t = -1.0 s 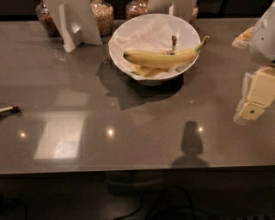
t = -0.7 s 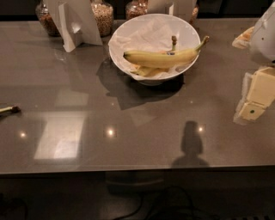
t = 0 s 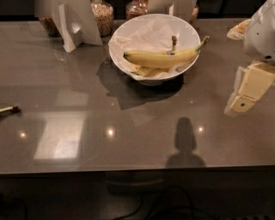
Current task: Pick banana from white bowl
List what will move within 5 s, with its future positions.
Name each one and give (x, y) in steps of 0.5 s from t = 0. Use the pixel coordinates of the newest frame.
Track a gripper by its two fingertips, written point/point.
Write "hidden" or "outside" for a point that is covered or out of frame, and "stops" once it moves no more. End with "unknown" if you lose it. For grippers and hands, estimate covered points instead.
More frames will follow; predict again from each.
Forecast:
robot gripper: (231, 113)/(229, 36) (216, 100)/(218, 25) (201, 84)/(205, 19) (191, 73)/(193, 22) (181, 62)/(182, 24) (172, 62)/(172, 27) (164, 67)/(163, 34) (165, 69)/(164, 38) (166, 70)/(166, 43) (166, 74)/(166, 49) (167, 73)/(167, 52)

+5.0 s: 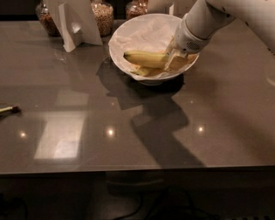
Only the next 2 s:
large yellow banana: (165, 58) (165, 58) (165, 58) (165, 56) (166, 52)
robot gripper: (167, 73)/(167, 52) (168, 73)/(167, 52) (168, 72)/(168, 53) (173, 67)/(170, 47) (176, 63)/(171, 43)

